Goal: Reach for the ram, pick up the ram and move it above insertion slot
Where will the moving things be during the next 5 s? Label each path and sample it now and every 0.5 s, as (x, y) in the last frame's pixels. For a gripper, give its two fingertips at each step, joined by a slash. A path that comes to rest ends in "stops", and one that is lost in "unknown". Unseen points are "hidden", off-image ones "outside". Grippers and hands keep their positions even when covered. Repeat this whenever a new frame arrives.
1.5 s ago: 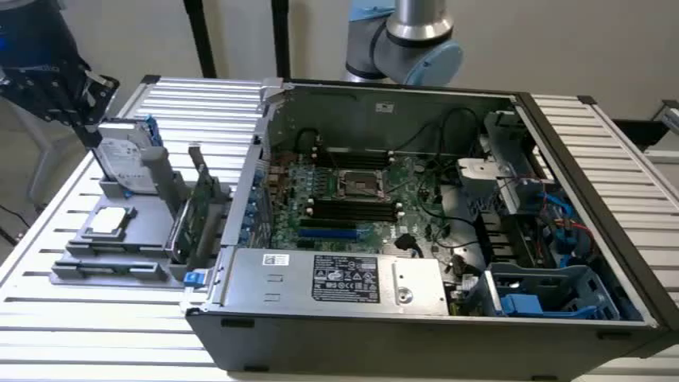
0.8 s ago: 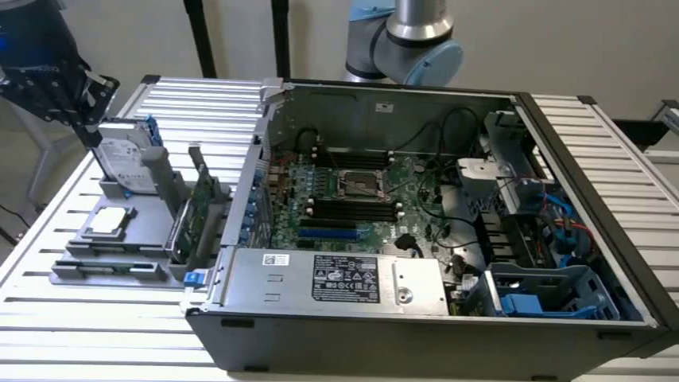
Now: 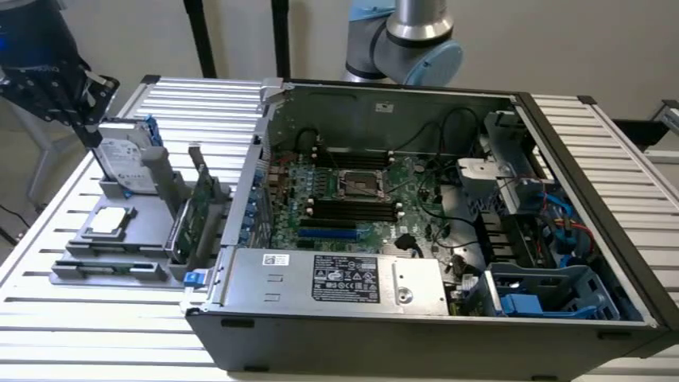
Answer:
gripper: (96, 144)/(96, 144) (95, 145)/(95, 145) (89, 155)/(88, 155) (82, 165)/(81, 165) (78, 172)/(78, 172) (80, 176)/(80, 176) stops

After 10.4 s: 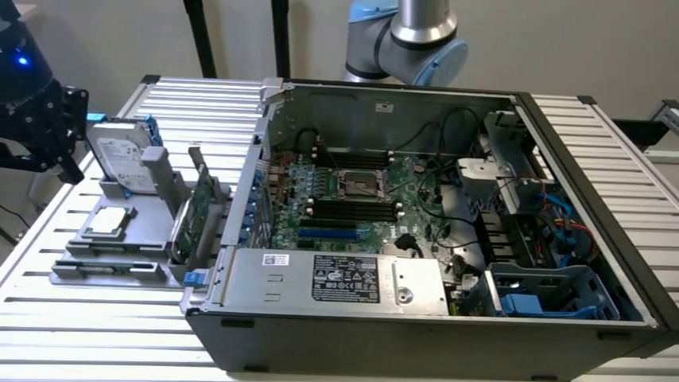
gripper: (75, 181)/(75, 182) (77, 182)/(76, 182) (78, 183)/(78, 183) (78, 183)/(78, 183) (83, 177)/(74, 190) (86, 180)/(71, 200) (86, 191)/(71, 212) (87, 201)/(72, 222) (89, 206)/(75, 227) (92, 211)/(79, 232) (94, 215)/(82, 236)

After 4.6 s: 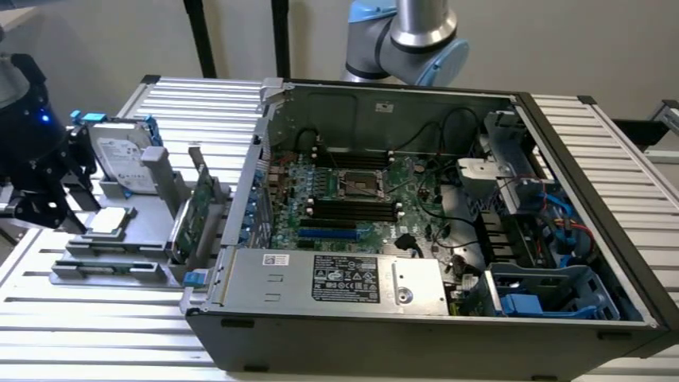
gripper: (93, 212)/(80, 233) (95, 216)/(82, 237) (97, 221)/(85, 242) (99, 226)/(87, 248) (101, 232)/(89, 253) (104, 237)/(92, 258) (106, 242)/(94, 263) (108, 246)/(97, 267) (110, 250)/(100, 271) (113, 254)/(103, 275) (116, 257)/(105, 277)

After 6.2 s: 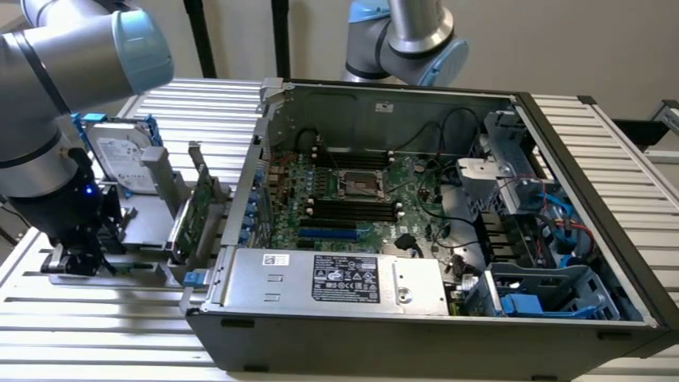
green RAM stick: (107, 268) (107, 268) (109, 265) (109, 264) (109, 264) (108, 263) (107, 262) (102, 257) (96, 248) (91, 238) (90, 228)
gripper: (118, 255)/(108, 276) (118, 257)/(109, 275) (115, 264)/(113, 268) (114, 265)/(113, 267) (114, 265)/(114, 267) (114, 265)/(113, 267) (113, 263)/(112, 265) (110, 258)/(109, 261) (103, 250)/(102, 252) (99, 240)/(97, 243) (97, 230)/(96, 232)

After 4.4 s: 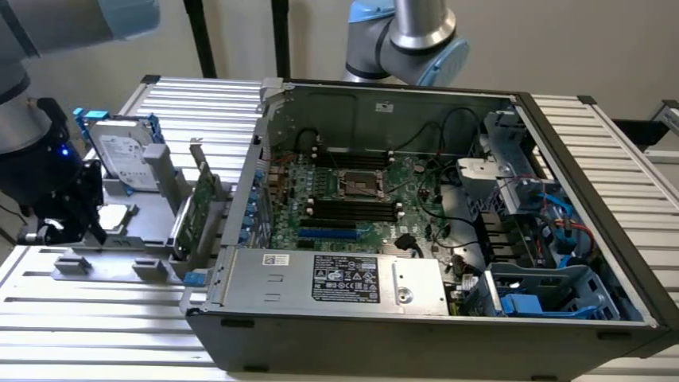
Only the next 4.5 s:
green RAM stick: (91, 240) (90, 230) (93, 219) (102, 208) (113, 195) (124, 181) (142, 174) (160, 166) (179, 161) (201, 161)
gripper: (99, 242)/(98, 244) (97, 232)/(96, 234) (98, 221)/(97, 223) (108, 209)/(107, 211) (122, 196)/(120, 198) (135, 182)/(134, 184) (151, 169)/(150, 172) (170, 162)/(169, 164) (193, 160)/(192, 163) (214, 160)/(214, 163)

